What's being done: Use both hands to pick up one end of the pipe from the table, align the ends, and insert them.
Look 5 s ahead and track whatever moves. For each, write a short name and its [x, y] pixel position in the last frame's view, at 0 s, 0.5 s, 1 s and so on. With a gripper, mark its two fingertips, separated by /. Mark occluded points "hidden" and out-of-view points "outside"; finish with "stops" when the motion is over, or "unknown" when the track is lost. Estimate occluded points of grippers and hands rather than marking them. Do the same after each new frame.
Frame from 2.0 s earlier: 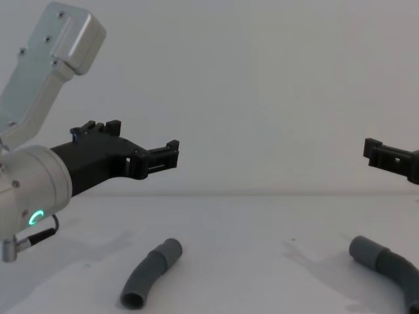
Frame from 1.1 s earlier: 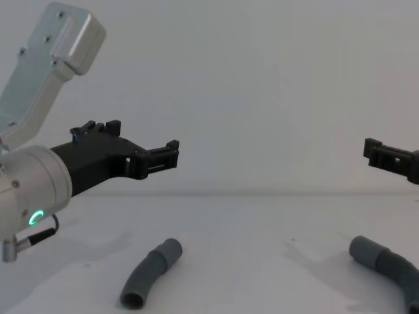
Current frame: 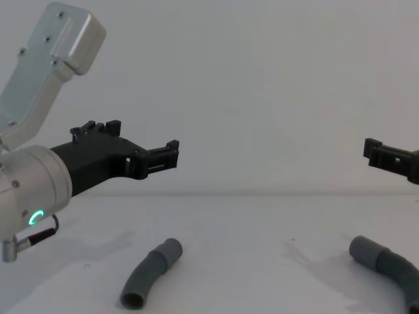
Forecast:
left gripper: [174, 152]/[115, 131] [174, 152]/[115, 131] [176, 158]/[117, 137] [175, 182]/[115, 162] [174, 209]/[113, 191] [172, 233]/[110, 216] [172, 241]/[111, 227] [186, 250]/[125, 238] [195, 261]/[135, 248] [204, 271]/[144, 257] [209, 276]/[151, 262]

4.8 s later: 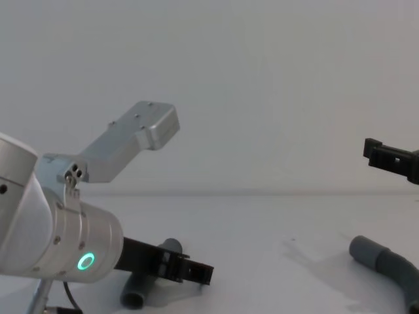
gray hose with white connector: [155, 267] [156, 269] [157, 270] [158, 271] [160, 271] [162, 272] stops
left gripper: [209, 275]/[149, 262] [209, 277]/[153, 264] [208, 277]/[156, 265] [205, 275]/[158, 266] [202, 275]/[161, 266] [199, 274]/[164, 267] [196, 274]/[166, 268] stops
right gripper: [369, 148]/[418, 138] [369, 148]/[418, 138] [369, 148]/[418, 138] [369, 148]/[418, 138] [364, 158]/[418, 147] [367, 197]/[418, 184] [368, 231]/[418, 218] [366, 247]/[418, 232] [366, 257]/[418, 242] [366, 268]/[418, 252] [365, 269]/[418, 253]

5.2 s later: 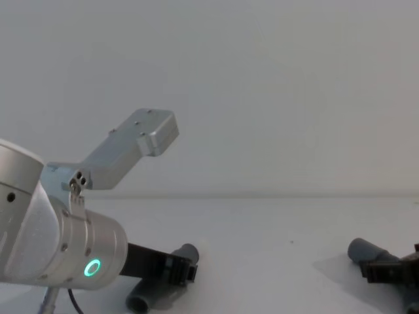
right gripper: [365, 270]/[418, 253] [374, 266]/[409, 255] [387, 265]/[401, 258] [390, 266]/[399, 258] [389, 266]/[401, 258] [378, 267]/[409, 256] [367, 269]/[416, 254] [363, 270]/[418, 254] [360, 270]/[418, 258] [359, 273]/[416, 263] [363, 274]/[410, 266]

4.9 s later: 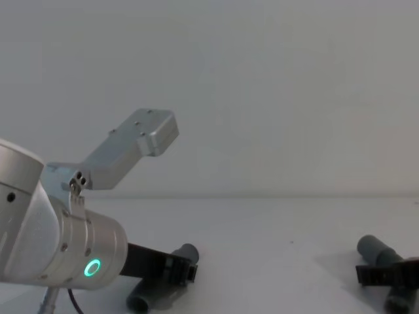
gray hose with white connector: [165, 273] [165, 273] [165, 273] [165, 273] [165, 272] [165, 253] [167, 214] [179, 200] [190, 196] [201, 203] [216, 213]
gray hose with open socket: [392, 269] [389, 268] [390, 264] [392, 243] [400, 208] [411, 186] [418, 182] [418, 189] [418, 201] [418, 217] [418, 224]
left gripper: [193, 273]/[170, 268] [193, 273]/[170, 268] [193, 273]/[170, 268] [193, 273]/[170, 268] [193, 273]/[170, 267] [192, 254]/[169, 247] [193, 217]/[171, 208] [207, 204]/[184, 194] [219, 202]/[196, 189] [232, 210]/[208, 196] [246, 223]/[221, 206]
right gripper: [361, 275]/[412, 266] [374, 273]/[402, 268] [381, 268]/[399, 264] [381, 245]/[401, 241] [387, 209]/[408, 206] [403, 189]/[415, 185] [418, 187]/[418, 182] [418, 196]/[418, 189] [418, 209]/[418, 200] [418, 226]/[418, 214] [418, 234]/[418, 221]

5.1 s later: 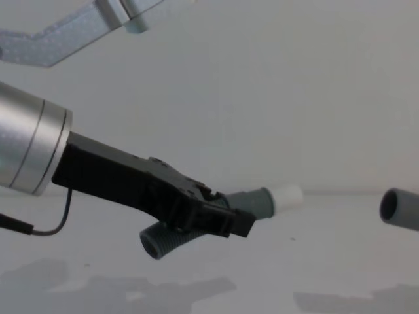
gray hose with white connector: [219, 215] [231, 217] [235, 216] [238, 216] [242, 219] [246, 223] [247, 228] [248, 233] [251, 238] [256, 244] [258, 247]
gray hose with open socket: [418, 225] [418, 231] [418, 232] [418, 234] [418, 238] [418, 241] stops
left gripper: [249, 226]/[224, 208] [262, 229]/[236, 211] [266, 228]/[239, 209] [269, 228]/[242, 209] [272, 232]/[245, 213] [277, 235]/[249, 216] [278, 240]/[250, 221] [279, 245]/[251, 226] [282, 250]/[254, 231] [287, 257]/[258, 238] [289, 258]/[261, 240]
right gripper: [418, 235]/[418, 222] [418, 241]/[418, 227] [418, 242]/[418, 228] [418, 244]/[418, 230] [418, 248]/[418, 233] [418, 251]/[418, 236] [418, 253]/[418, 237] [418, 255]/[418, 238] [418, 254]/[418, 236] stops

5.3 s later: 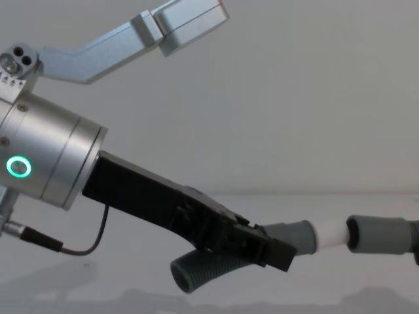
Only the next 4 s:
gray hose with white connector: [260, 248] [259, 250] [259, 252] [261, 254] [264, 256] [268, 259] [267, 259] stops
left gripper: [290, 259]/[262, 241] [290, 262]/[262, 243] [290, 264]/[261, 245] [292, 267]/[263, 247] [295, 270]/[266, 250] [299, 273]/[269, 253] [298, 273]/[268, 253] [296, 273]/[266, 254] [294, 273]/[265, 254]
right gripper: [418, 253]/[418, 235] [418, 252]/[418, 234] [418, 251]/[418, 234] [417, 251]/[418, 233] [414, 251]/[418, 232] [411, 251]/[418, 232] [410, 250]/[418, 231] stops

